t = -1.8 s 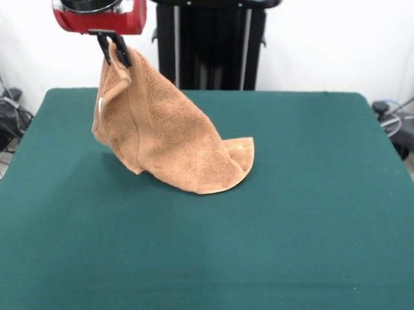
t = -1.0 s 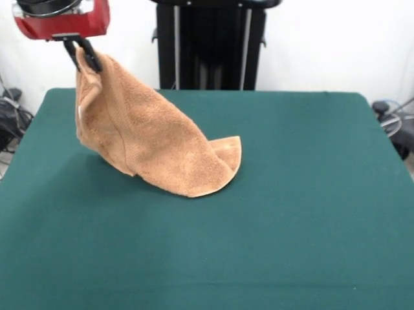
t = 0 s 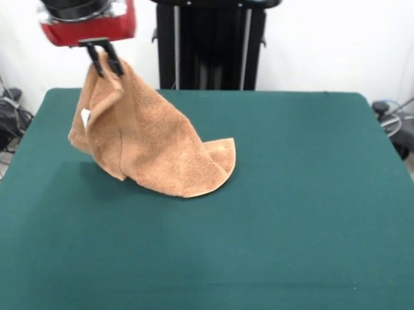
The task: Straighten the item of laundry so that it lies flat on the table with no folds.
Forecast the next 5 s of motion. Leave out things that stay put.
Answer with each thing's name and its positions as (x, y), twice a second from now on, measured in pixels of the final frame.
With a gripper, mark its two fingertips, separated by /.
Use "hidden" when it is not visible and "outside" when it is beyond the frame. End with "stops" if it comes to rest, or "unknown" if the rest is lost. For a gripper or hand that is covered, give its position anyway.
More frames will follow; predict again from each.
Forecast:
orange towel: (149, 139) (155, 140) (158, 147) (160, 150) (163, 150) (163, 149) (161, 149) (160, 150) stops
gripper: (116, 77)/(116, 77) (153, 82)/(153, 82) (180, 101)/(180, 101) (202, 124)/(202, 124) (213, 134)/(213, 134) (212, 137)/(212, 137) (202, 138)/(202, 138) (209, 139)/(192, 141) (210, 140)/(185, 143) (225, 140)/(200, 143) (230, 111)/(203, 114)

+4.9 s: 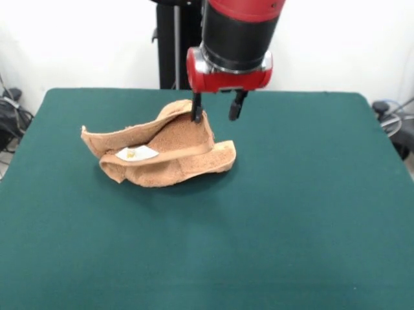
orange towel: (162, 148) (155, 174) (153, 184) stops
gripper: (229, 120)/(202, 123) (232, 83)/(203, 85) (224, 72)/(193, 73) (187, 97)/(156, 97) (182, 97)/(152, 97) (185, 98)/(156, 98) (184, 82)/(156, 82) (173, 58)/(146, 58) (155, 50)/(128, 49) (141, 49)/(115, 47) (136, 48)/(110, 46)

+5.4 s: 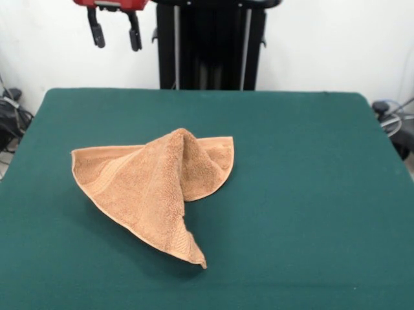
gripper: (135, 49)/(108, 47) (130, 52)/(105, 50) (131, 47)/(109, 45) (136, 43)/(113, 41) (153, 33)/(129, 32) outside outside (115, 28)/(87, 26) (105, 58)/(78, 56) (102, 72)/(75, 71) (104, 84)/(78, 83)

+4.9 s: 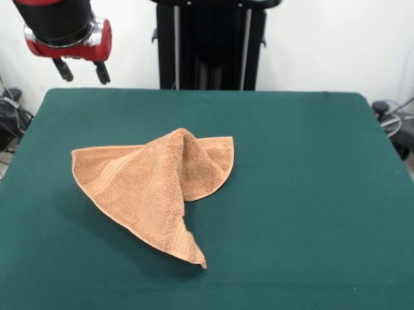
gripper: (103, 82)/(76, 81) (110, 91)/(85, 90) (110, 101)/(85, 100) (82, 137)/(56, 136) (71, 151)/(44, 149) (78, 136)/(51, 135) (77, 135)/(50, 133) (81, 133)/(53, 132) (83, 133)/(56, 131) (79, 133)/(52, 131) (85, 139)/(60, 137)

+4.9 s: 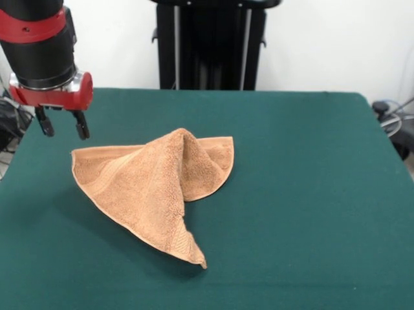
gripper: (83, 137)/(57, 136) (88, 140)/(63, 139) (91, 143)/(67, 142) (97, 146)/(73, 146) (101, 152)/(78, 152) (104, 156)/(81, 156) (104, 159)/(81, 159) (104, 160)/(81, 160) (99, 160)/(87, 160) (93, 161)/(93, 161) (89, 161)/(89, 161)

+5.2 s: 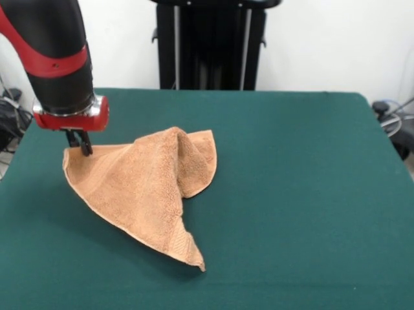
orange towel: (146, 184) (141, 181) (135, 179) (130, 176) (121, 171) (114, 167) (106, 161) (94, 153) (72, 144) (54, 138) (45, 133)
gripper: (86, 155)/(86, 155) (83, 139)/(83, 139) (83, 127)/(83, 127) (78, 118)/(78, 118) (67, 109)/(67, 109) (64, 99)/(64, 99) (65, 89)/(65, 89) (52, 74)/(52, 74) (30, 58)/(30, 58) (11, 42)/(11, 42) (2, 36)/(2, 36)

